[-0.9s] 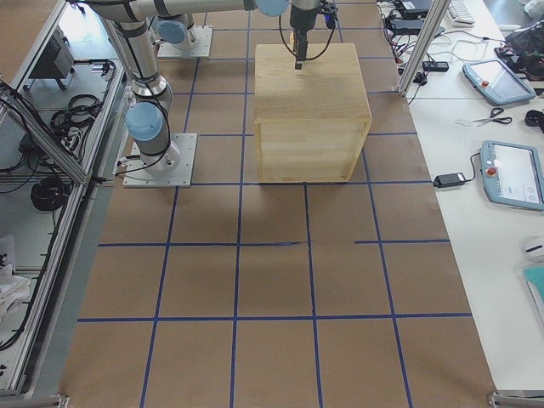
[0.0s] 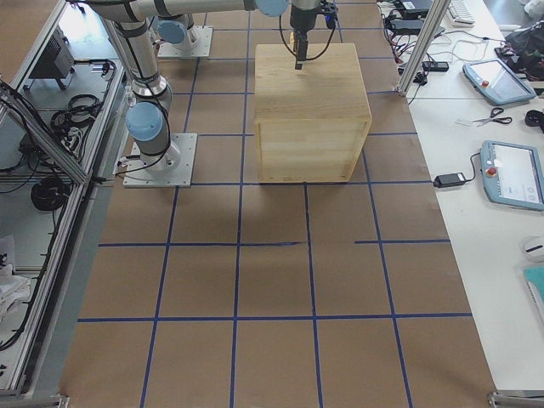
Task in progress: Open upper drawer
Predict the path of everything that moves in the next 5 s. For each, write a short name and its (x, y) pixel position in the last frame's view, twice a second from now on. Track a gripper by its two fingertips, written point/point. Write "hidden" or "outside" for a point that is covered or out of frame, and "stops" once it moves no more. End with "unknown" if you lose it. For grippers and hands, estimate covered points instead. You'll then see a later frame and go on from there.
right gripper: (302, 30)/(301, 20) (302, 36)/(301, 26) (303, 47)/(302, 37) (304, 56)/(303, 45) (304, 61)/(303, 51) (304, 60)/(303, 50) (304, 59)/(303, 50) (304, 54)/(303, 45) (303, 47)/(302, 37) (303, 42)/(302, 32) (302, 37)/(301, 28)

